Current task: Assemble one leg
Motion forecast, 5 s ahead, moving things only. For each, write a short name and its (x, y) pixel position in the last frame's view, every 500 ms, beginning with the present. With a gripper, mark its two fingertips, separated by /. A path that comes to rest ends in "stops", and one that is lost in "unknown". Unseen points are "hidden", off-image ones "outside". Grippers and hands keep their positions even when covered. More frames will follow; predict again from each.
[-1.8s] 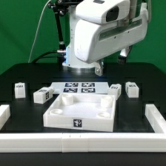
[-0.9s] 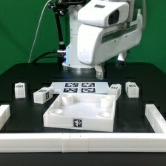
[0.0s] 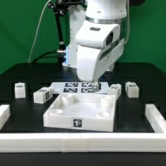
white square tabletop: (81, 112) (81, 112) (81, 112) (81, 112) (81, 112) (82, 113) (82, 114) (96, 118) (114, 122) (120, 123) (120, 123)
gripper: (97, 89)/(107, 79) (92, 98)/(93, 88) (91, 99)/(93, 88) (92, 105)/(93, 95) (92, 105)/(93, 96) (92, 101)/(92, 100) (92, 101)/(92, 100) (101, 103)/(101, 102) (120, 108)/(120, 107) (120, 108)/(120, 107) (121, 113)/(119, 103)

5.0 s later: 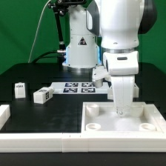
gripper: (121, 113)/(119, 103) (121, 114)/(118, 102) (119, 90)/(122, 81) (117, 89)/(124, 81) (118, 88)/(136, 83) (123, 86)/(145, 84) (122, 85)/(144, 84) (123, 84)/(144, 84) (122, 85)/(142, 84) (124, 87)/(143, 86) (125, 90)/(145, 87)

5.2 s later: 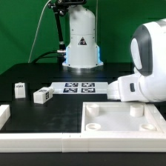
white table leg with tags: hidden hidden hidden hidden hidden (135, 73) (136, 77) (139, 79) (136, 82) (141, 82) (146, 82)
gripper: (124, 93)/(144, 90) (126, 92)/(142, 91) (130, 92)/(138, 91) (130, 86)/(139, 85) (129, 69)/(139, 69) (132, 75)/(142, 74) (132, 75)/(142, 73) (134, 73)/(145, 72) (132, 75)/(142, 73) (142, 73)/(153, 71) (143, 75)/(155, 73)

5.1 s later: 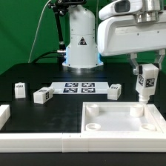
white table leg with tags: (147, 82) (151, 96) (152, 103) (152, 107) (151, 110) (148, 112) stops
gripper: (141, 74)/(153, 72) (147, 89)/(160, 87) (146, 93)/(158, 91) (146, 98)/(158, 96) (145, 101)/(157, 99) (143, 103)/(155, 101) (135, 104)/(162, 99) (135, 105)/(162, 99) (132, 105)/(159, 99) (134, 103)/(161, 96) (142, 101)/(154, 98)

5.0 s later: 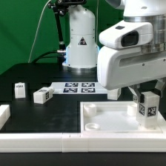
gripper: (142, 101)/(154, 98) (142, 101)/(156, 99) (143, 100)/(158, 101) (146, 98)/(158, 101) (136, 99)/outside (137, 103)/outside (138, 105)/(164, 100) (143, 104)/(156, 102) (142, 102)/(156, 103) (142, 101)/(155, 104) (140, 100)/(159, 106)

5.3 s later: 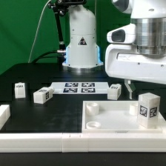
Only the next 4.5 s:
gripper: (138, 99)/outside (136, 102)/outside (136, 106)/(163, 101) (143, 104)/(156, 102) (142, 104)/(156, 103) (141, 103)/(155, 105) (144, 102)/(153, 106) (140, 101)/(160, 109) (138, 102)/outside (137, 105)/outside

